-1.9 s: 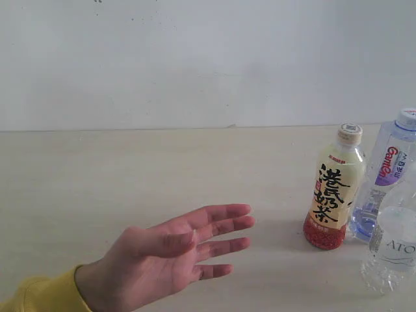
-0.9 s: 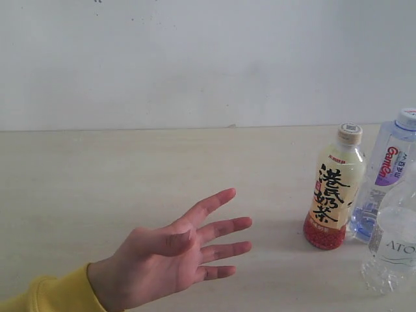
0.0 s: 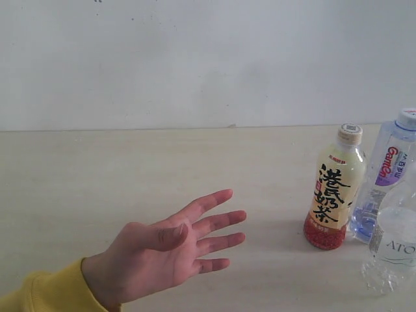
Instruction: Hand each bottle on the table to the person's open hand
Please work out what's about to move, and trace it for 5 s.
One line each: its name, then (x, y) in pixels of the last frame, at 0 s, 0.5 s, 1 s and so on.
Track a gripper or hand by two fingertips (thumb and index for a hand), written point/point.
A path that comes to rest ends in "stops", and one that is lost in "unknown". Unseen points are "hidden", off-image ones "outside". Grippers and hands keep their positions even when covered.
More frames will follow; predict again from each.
clear bottle with white label: (397, 233) (397, 233) (397, 233) (397, 233) (396, 232) (398, 229) (397, 224) (388, 255) (298, 260) (207, 223) (116, 187)
person's hand with yellow sleeve: (186, 229)/(232, 192) (187, 233)/(234, 194) (184, 232)/(233, 193) (184, 233)/(234, 193) (189, 237)/(235, 196) (190, 236)/(236, 196) (189, 236)/(236, 194) (193, 247)/(237, 195) (200, 281)/(241, 198) (154, 246)/(165, 184) (107, 210)/(88, 170)
robot's right gripper: outside outside (407, 156)/outside (400, 160)/outside (398, 154)/outside (407, 153)/outside outside (407, 183)/outside (318, 164)/(334, 158) (170, 145)/(192, 135) (202, 91)/(251, 73)

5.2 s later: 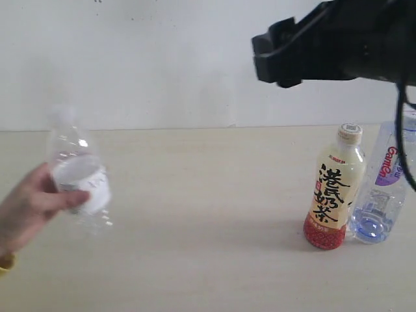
milk tea bottle: (335, 189) (335, 189) (335, 189) (335, 189) (335, 189) (335, 189) (329, 185) (318, 178) (229, 175) (217, 181) hidden
person's hand with yellow sleeve: (88, 196)/(57, 164) outside outside outside (129, 244)/(125, 175) (268, 255)/(246, 174) (259, 246)/(239, 164) (254, 247)/(235, 158) (246, 220)/(220, 162) (232, 218)/(209, 166) outside
robot's right gripper: (267, 43)/(325, 23) (331, 121)/(392, 105) (337, 120)/(395, 111) (331, 127)/(386, 118) (329, 132)/(382, 125) (331, 134)/(381, 129) (342, 134)/(370, 132) (316, 111)/(343, 107) (209, 108)/(237, 99) (217, 73)/(280, 58) outside

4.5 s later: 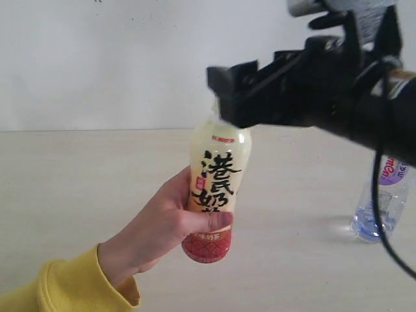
bluish Ganten water bottle: (389, 177) (389, 177) (389, 177) (390, 172) (390, 165) (329, 186) (244, 194) (196, 186) hidden hidden hidden
person's hand with yellow sleeve: (232, 218)/(209, 166) outside outside outside (254, 261)/(244, 168) (243, 255)/(233, 163) (238, 234)/(221, 166) (220, 216)/(193, 166) outside outside outside
robot's right gripper: (217, 73)/(280, 58) outside (400, 90)/outside (392, 111)/outside (405, 112)/outside (350, 94)/(378, 89) (212, 121)/(239, 109) (189, 102)/(250, 80) outside outside outside

